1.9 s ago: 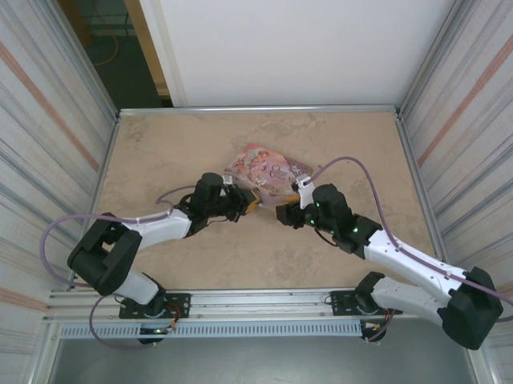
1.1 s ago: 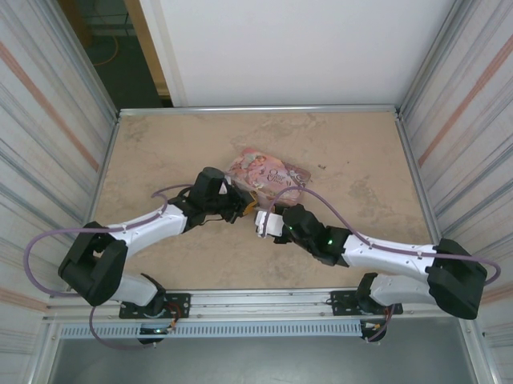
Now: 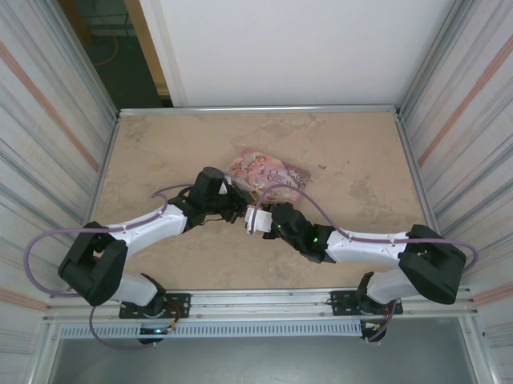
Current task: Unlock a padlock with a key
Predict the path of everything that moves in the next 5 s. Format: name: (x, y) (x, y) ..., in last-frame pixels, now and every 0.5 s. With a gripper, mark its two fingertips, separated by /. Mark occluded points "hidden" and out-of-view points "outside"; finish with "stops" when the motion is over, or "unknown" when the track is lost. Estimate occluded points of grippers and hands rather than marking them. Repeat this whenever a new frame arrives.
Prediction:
pink illustrated tin box: (269, 179) (268, 178) (267, 176) (271, 178) (275, 181) (280, 183) (282, 184) (282, 183) (281, 177) stops
small silver key: hidden hidden hidden hidden hidden (287, 222) (284, 222) (272, 218) (278, 214) stops
robot's left gripper: (255, 201)/(256, 199) (254, 199)/(255, 197) (255, 197)/(256, 195) (262, 208)/(263, 206) (252, 209)/(259, 201) (225, 188)/(235, 182) (215, 182)/(234, 177) (234, 175)/(251, 172) (237, 188)/(254, 186) (240, 185)/(255, 183) (259, 175)/(267, 174)
robot's right gripper: (261, 207)/(262, 205) (261, 204)/(261, 204) (262, 202)/(262, 202) (269, 212)/(269, 212) (283, 219)/(284, 219) (290, 221)/(290, 221) (291, 224)/(293, 224) (294, 219)/(305, 220) (294, 196)/(306, 196) (294, 206)/(306, 204) (285, 201)/(296, 198)

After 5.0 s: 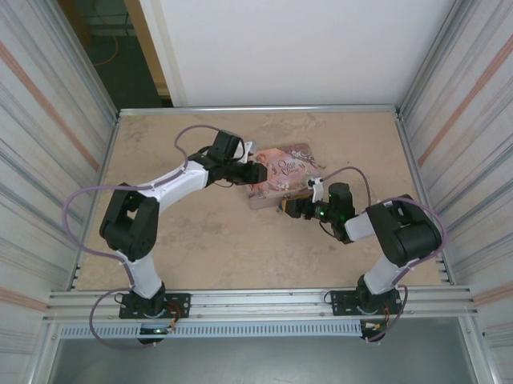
pink illustrated tin box: (281, 176) (281, 174) (281, 173) (280, 173) (280, 174) (281, 174) (281, 171) (277, 170) (276, 170) (274, 171) (271, 173)
small blue padlock: (283, 205) hidden hidden hidden (285, 206) (288, 206) (290, 202) (293, 196) (301, 186) (301, 200) (302, 215)
small silver key: (279, 210) (278, 209) (276, 207) (279, 210) (283, 212) (286, 213) (287, 208) (289, 202) (297, 191) (298, 207) (300, 222)
robot's left gripper: (259, 175)/(267, 175) (261, 177)/(268, 176) (261, 177)/(268, 176) (261, 177)/(268, 176) (261, 177)/(268, 177) (262, 180)/(269, 180) (263, 182)/(270, 181) (264, 182)/(271, 181) (265, 182)/(272, 182) (265, 182)/(273, 181) (238, 177)/(250, 176)
robot's right gripper: (285, 201)/(295, 198) (280, 201)/(290, 198) (280, 199)/(285, 197) (283, 199)/(286, 198) (286, 199)/(287, 199) (290, 199)/(290, 199) (294, 193)/(294, 193) (297, 187)/(297, 187) (306, 177)/(306, 177) (312, 173)/(312, 174) (311, 192)/(311, 192)

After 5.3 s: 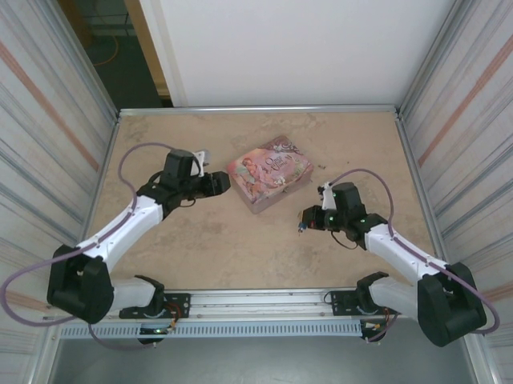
small blue padlock: (302, 224) (299, 232) (296, 239) (293, 247) stops
small silver key: (301, 231) (299, 239) (297, 247) (295, 254) stops
robot's left gripper: (214, 181)/(228, 178) (190, 185)/(208, 181) (185, 186)/(203, 182) (174, 184)/(194, 178) (154, 185)/(178, 177) (135, 189)/(162, 179) (132, 187)/(162, 178) (140, 188)/(169, 183) (146, 181)/(174, 178) stops
robot's right gripper: (304, 215)/(304, 215) (294, 236)/(294, 236) (293, 239)/(294, 240) (292, 231)/(299, 231) (313, 204)/(324, 204) (341, 189)/(366, 193) (353, 188)/(380, 194) (349, 181)/(375, 186) (346, 174)/(372, 177) stops

